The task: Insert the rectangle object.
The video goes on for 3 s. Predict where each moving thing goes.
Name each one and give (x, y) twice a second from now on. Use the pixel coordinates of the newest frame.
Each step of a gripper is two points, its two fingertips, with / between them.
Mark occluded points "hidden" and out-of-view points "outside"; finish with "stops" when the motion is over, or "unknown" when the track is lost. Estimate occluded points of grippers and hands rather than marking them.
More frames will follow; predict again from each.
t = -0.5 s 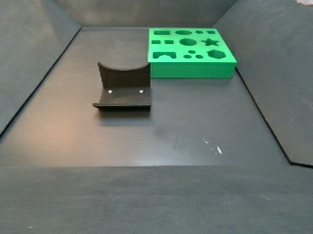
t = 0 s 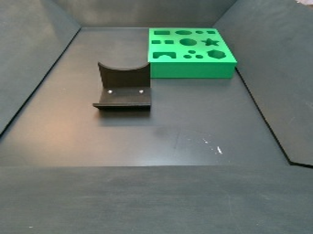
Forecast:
blue rectangular block: hidden hidden (161, 1) (164, 5) (164, 14) (163, 17) (161, 25)
robot gripper: outside outside outside (168, 1)/(166, 0) (166, 11)/(165, 8) (165, 15)/(164, 12) (165, 24)/(164, 20)

